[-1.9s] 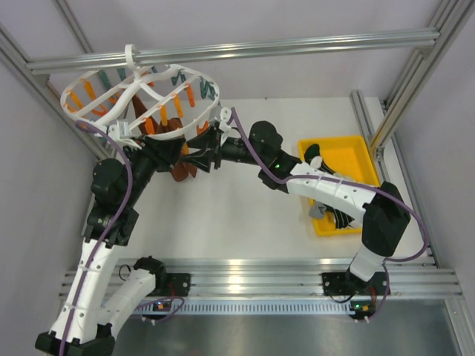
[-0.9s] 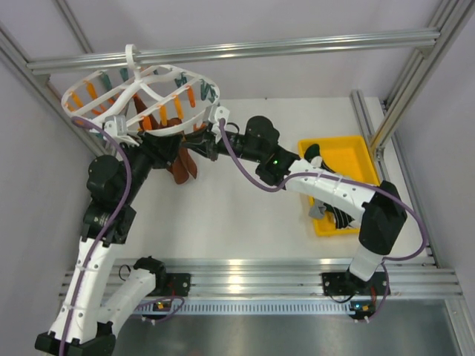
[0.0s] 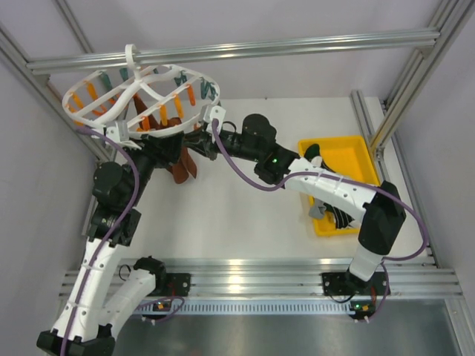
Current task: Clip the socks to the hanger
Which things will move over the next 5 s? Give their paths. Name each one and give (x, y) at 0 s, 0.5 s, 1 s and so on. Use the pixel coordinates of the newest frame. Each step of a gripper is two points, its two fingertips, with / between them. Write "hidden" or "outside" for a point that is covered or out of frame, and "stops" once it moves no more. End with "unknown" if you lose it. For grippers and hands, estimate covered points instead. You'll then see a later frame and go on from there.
robot's left gripper: (167, 133)/(181, 131) (169, 134)/(181, 133) (158, 148)/(179, 151) (135, 152)/(159, 153) (152, 157)/(170, 157) (160, 157)/(175, 153) (161, 156)/(175, 153) (159, 154)/(173, 149) (164, 146)/(173, 143) (170, 144)/(172, 143) (174, 143)/(176, 143)
robot's right gripper: (179, 141)/(180, 139) (174, 144)/(175, 141) (177, 155)/(178, 152) (175, 159)/(176, 156) (166, 160)/(166, 157) (167, 162)/(168, 160) (170, 163)/(171, 160) (171, 162)/(172, 159) (172, 163)/(172, 161) (191, 186)/(192, 165) (280, 174)/(290, 156)

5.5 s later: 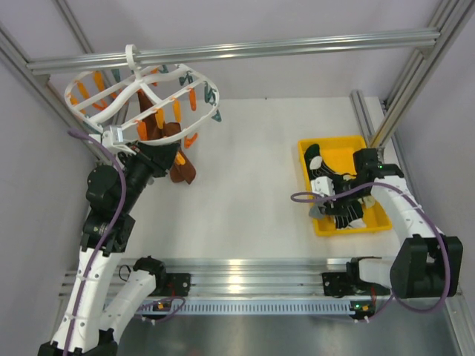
grey sock: (319, 206) (319, 206) (320, 205) (320, 206) (321, 208) (328, 201) (339, 182) (325, 184) (323, 185) (320, 185) (317, 183)
robot's right gripper: (324, 212)/(321, 190) (323, 211)/(318, 192) (334, 200)/(332, 185) (328, 217)/(325, 203) (319, 216)/(317, 208) (327, 191)/(327, 190) (346, 177)/(347, 176) (316, 174)/(326, 171) (325, 184)/(328, 171) (322, 192)/(321, 177) (320, 190)/(320, 188)

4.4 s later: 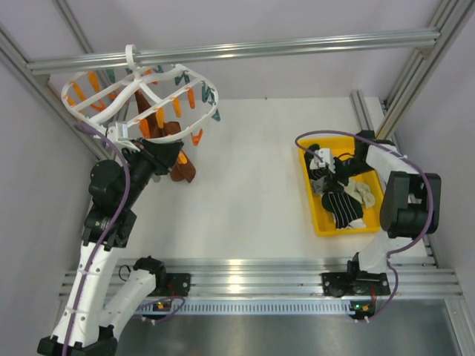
grey sock: (320, 185) (318, 185) (315, 167) (249, 181) (210, 170) (191, 173) (191, 169) (188, 170) stops
white round clip hanger: (140, 102) (140, 102) (140, 102) (140, 102) (139, 102) (138, 102) (137, 102) (135, 101) (133, 100) stops
robot's right gripper: (322, 191)/(322, 176) (320, 191)/(319, 187) (320, 168)/(320, 167) (251, 182)/(251, 182) (206, 172)/(206, 172) (191, 174)/(191, 173) (190, 169)/(190, 168) (186, 170)/(186, 169) stops

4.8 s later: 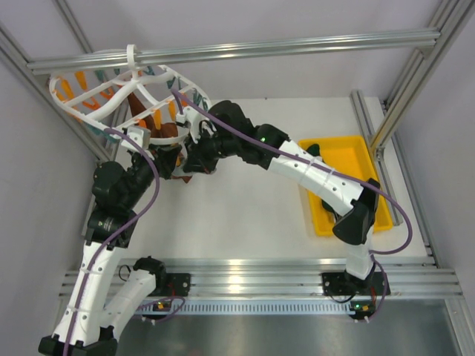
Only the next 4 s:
grey sock: (187, 170) (186, 166) (185, 164) (189, 167) (190, 169) (187, 166) (182, 166) (172, 163) (172, 169)
white round clip hanger: (131, 98) (130, 97) (130, 97) (135, 97) (137, 96) (138, 101) stops
robot's left gripper: (176, 144)/(179, 146) (175, 145)/(179, 146) (175, 146)/(178, 147) (175, 149)/(182, 151) (173, 155)/(188, 158) (167, 153)/(186, 157) (161, 155)/(181, 157) (152, 163)/(179, 167) (150, 181)/(177, 191)
robot's right gripper: (184, 169)/(184, 168) (182, 168)/(182, 168) (187, 165)/(188, 165) (187, 166)/(187, 165) (187, 167)/(187, 166) (188, 167)/(189, 166) (190, 166)/(191, 165) (192, 195)/(197, 171) (261, 167)/(279, 146)

